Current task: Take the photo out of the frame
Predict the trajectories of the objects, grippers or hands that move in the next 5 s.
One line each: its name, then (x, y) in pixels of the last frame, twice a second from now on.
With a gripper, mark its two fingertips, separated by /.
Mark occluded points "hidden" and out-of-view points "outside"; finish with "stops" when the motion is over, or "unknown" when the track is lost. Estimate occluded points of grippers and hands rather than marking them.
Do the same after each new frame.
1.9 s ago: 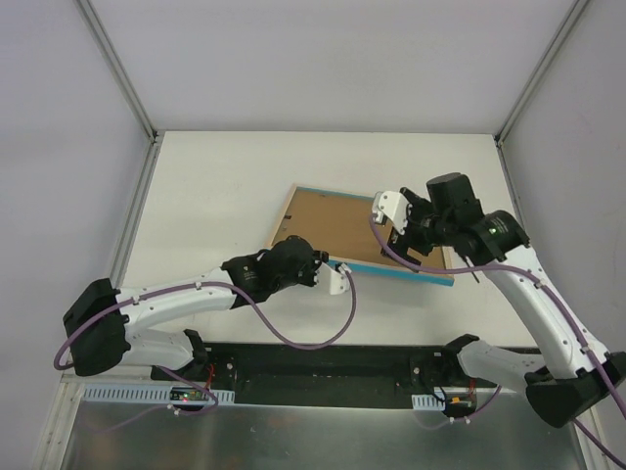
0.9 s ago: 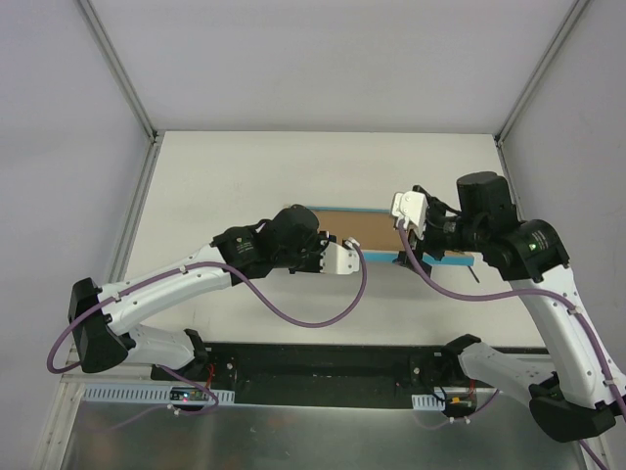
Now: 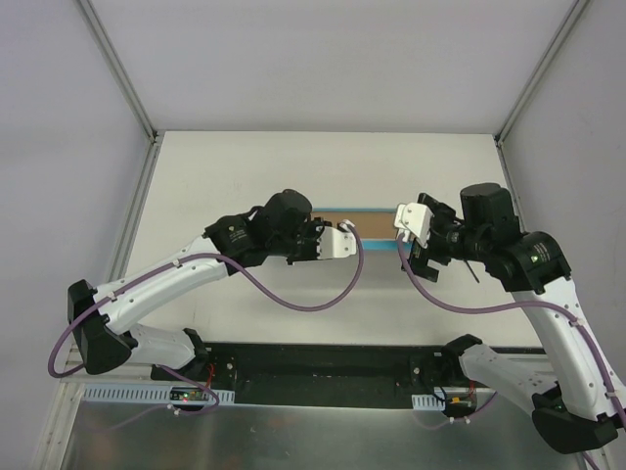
blue picture frame: (368, 227) (359, 226) (348, 221) (335, 198) (322, 175) (310, 161) (301, 161) (310, 173) (320, 185) (326, 195) (327, 202)
sunset photo: hidden hidden hidden hidden hidden (310, 162) (301, 162) (311, 174) (320, 186) (326, 196) (327, 203)
robot's left gripper: (318, 240)/(318, 248) (320, 239)/(320, 247) (323, 226)/(325, 233) (321, 198)/(324, 205) (302, 163)/(307, 166) (277, 145)/(282, 147) (268, 144)/(273, 144) (264, 148)/(268, 147) (270, 174)/(273, 173) (274, 194)/(277, 192) (274, 205)/(277, 203)
robot's right gripper: (404, 261)/(413, 221) (407, 239)/(424, 200) (413, 212)/(442, 180) (417, 201)/(446, 178) (418, 198)/(445, 180) (413, 202)/(438, 186) (404, 208)/(427, 201) (398, 208)/(416, 206) (394, 211)/(412, 214) (393, 217)/(414, 221) (394, 219)/(416, 223)

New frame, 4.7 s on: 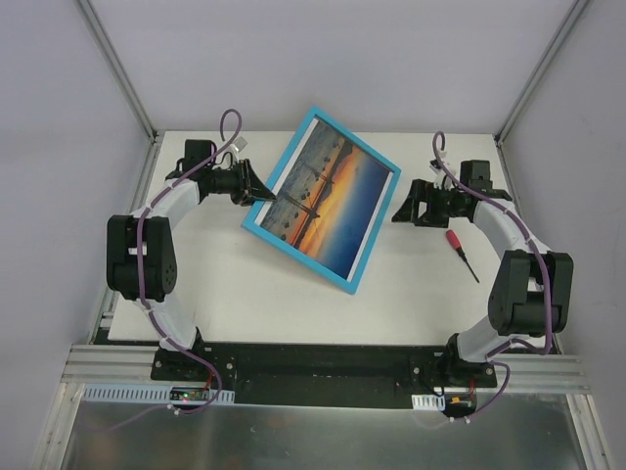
blue picture frame: (327, 199) (327, 205) (327, 211) (327, 216) (326, 220) (326, 221) (328, 221) (338, 221) (347, 222) stops
sunset photo: (327, 200) (327, 205) (327, 211) (327, 216) (326, 220) (326, 221) (328, 221) (338, 222) (347, 223) stops
robot's left gripper: (274, 198)/(276, 196) (274, 210)/(276, 208) (272, 222)/(275, 220) (270, 233)/(273, 231) (267, 239)/(272, 236) (267, 240)/(275, 237) (268, 241)/(286, 235) (282, 246)/(303, 242) (291, 251)/(313, 248) (277, 246)/(302, 243) (278, 213)/(303, 214)
robot's right gripper: (393, 219)/(414, 223) (396, 220)/(419, 223) (398, 221)/(421, 224) (398, 221)/(422, 224) (399, 221)/(423, 225) (399, 223)/(423, 226) (401, 223)/(426, 227) (403, 222)/(428, 226) (407, 223)/(433, 226) (410, 223)/(435, 227) (414, 218)/(440, 221)

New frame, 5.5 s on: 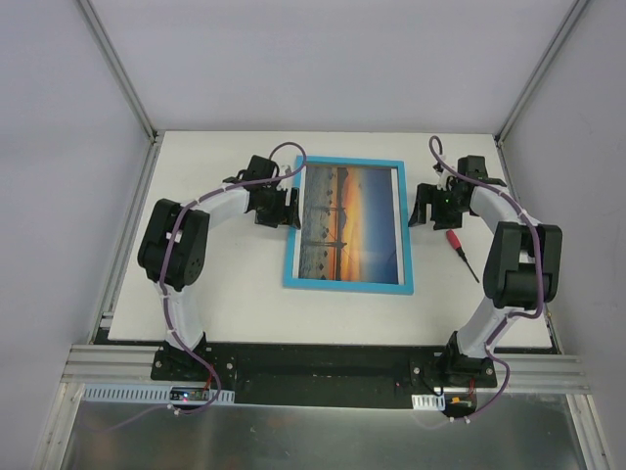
blue picture frame: (349, 223) (349, 223) (349, 223) (350, 222) (350, 220) (351, 218) (343, 212) (316, 206) (294, 220) (281, 226) (274, 221)
robot's left gripper: (278, 225)/(299, 226) (284, 227)/(297, 228) (288, 229)/(300, 230) (291, 230)/(298, 230) (292, 230)/(298, 230) (293, 228)/(299, 229) (287, 223)/(293, 224) (256, 216)/(262, 216) (239, 209)/(244, 209) (226, 219)/(231, 218) (213, 219)/(218, 218)
robot's right gripper: (410, 224)/(433, 227) (405, 229)/(426, 231) (401, 233)/(419, 234) (402, 236)/(411, 237) (405, 236)/(406, 236) (408, 229)/(409, 229) (404, 224)/(406, 224) (371, 219)/(373, 218) (330, 231)/(330, 231) (330, 225)/(338, 220) (353, 225)/(362, 222)

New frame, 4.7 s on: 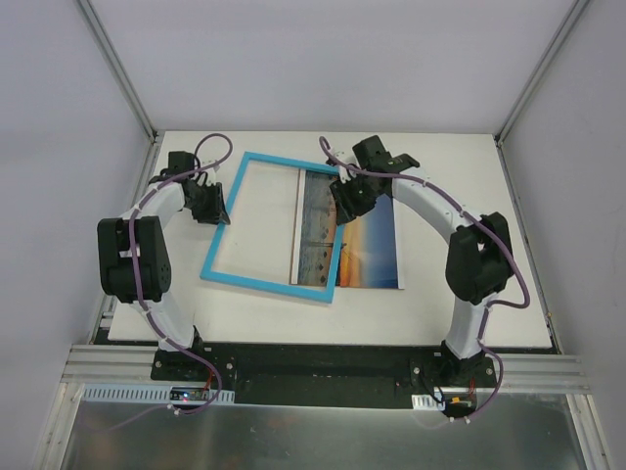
blue picture frame: (279, 225) (269, 218) (253, 214) (232, 209) (217, 206) (212, 206) (220, 209) (221, 209) (216, 202) stops
robot's left gripper: (222, 222)/(227, 221) (208, 218)/(213, 217) (192, 215)/(197, 214) (169, 210)/(175, 210) (151, 205)/(157, 205) (147, 206)/(153, 206) (159, 215)/(165, 215) (162, 217)/(167, 217) (158, 212)/(163, 211) (146, 209)/(166, 208) (212, 183)/(234, 195)
robot's right gripper: (339, 223)/(348, 217) (356, 231)/(365, 228) (355, 235)/(365, 232) (355, 235)/(365, 232) (355, 235)/(365, 232) (356, 235)/(365, 232) (356, 235)/(366, 232) (358, 236)/(367, 233) (358, 235)/(367, 232) (358, 235)/(368, 232) (362, 229)/(372, 226)

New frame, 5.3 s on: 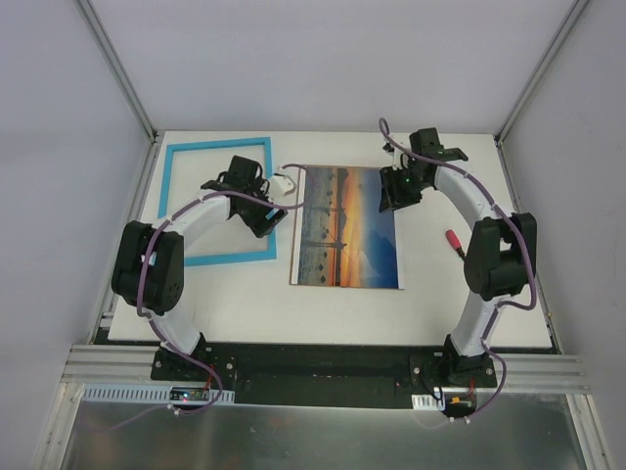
robot's left gripper: (257, 212)/(270, 231) (270, 242)/(278, 261) (263, 257)/(268, 274) (255, 257)/(259, 275) (268, 216)/(279, 240) (282, 209)/(300, 222) (282, 218)/(302, 227) (287, 219)/(309, 224) (291, 220)/(312, 222) stops
robot's right gripper: (381, 211)/(391, 209) (391, 214)/(402, 212) (392, 216)/(403, 215) (393, 219)/(404, 217) (400, 219)/(414, 219) (401, 235)/(415, 236) (399, 241)/(412, 242) (398, 245)/(411, 247) (397, 250)/(410, 253) stops

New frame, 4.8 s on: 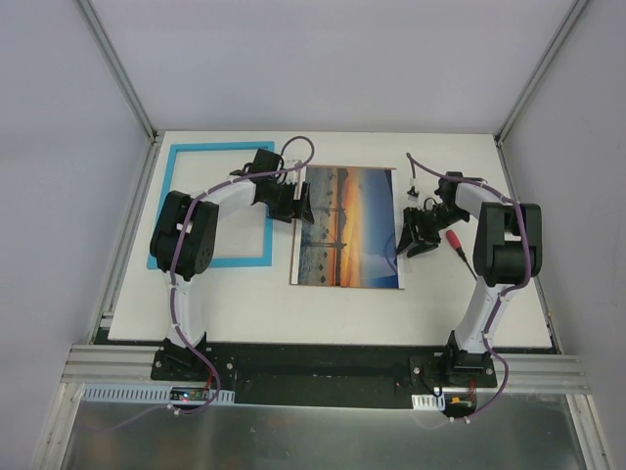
robot's left gripper: (293, 221)/(313, 222) (291, 221)/(311, 221) (289, 220)/(310, 220) (289, 219)/(310, 220) (292, 221)/(312, 221) (293, 222)/(313, 222) (292, 224)/(310, 222) (293, 223)/(309, 220) (296, 223)/(310, 217) (302, 221)/(311, 213) (302, 214)/(307, 207)
robot's right gripper: (397, 253)/(407, 255) (397, 252)/(403, 254) (394, 251)/(398, 253) (391, 247)/(398, 252) (384, 245)/(389, 252) (386, 247)/(387, 248) (384, 239)/(384, 239) (388, 228)/(388, 228) (393, 223)/(393, 223) (392, 225)/(392, 225) (393, 237)/(393, 237)

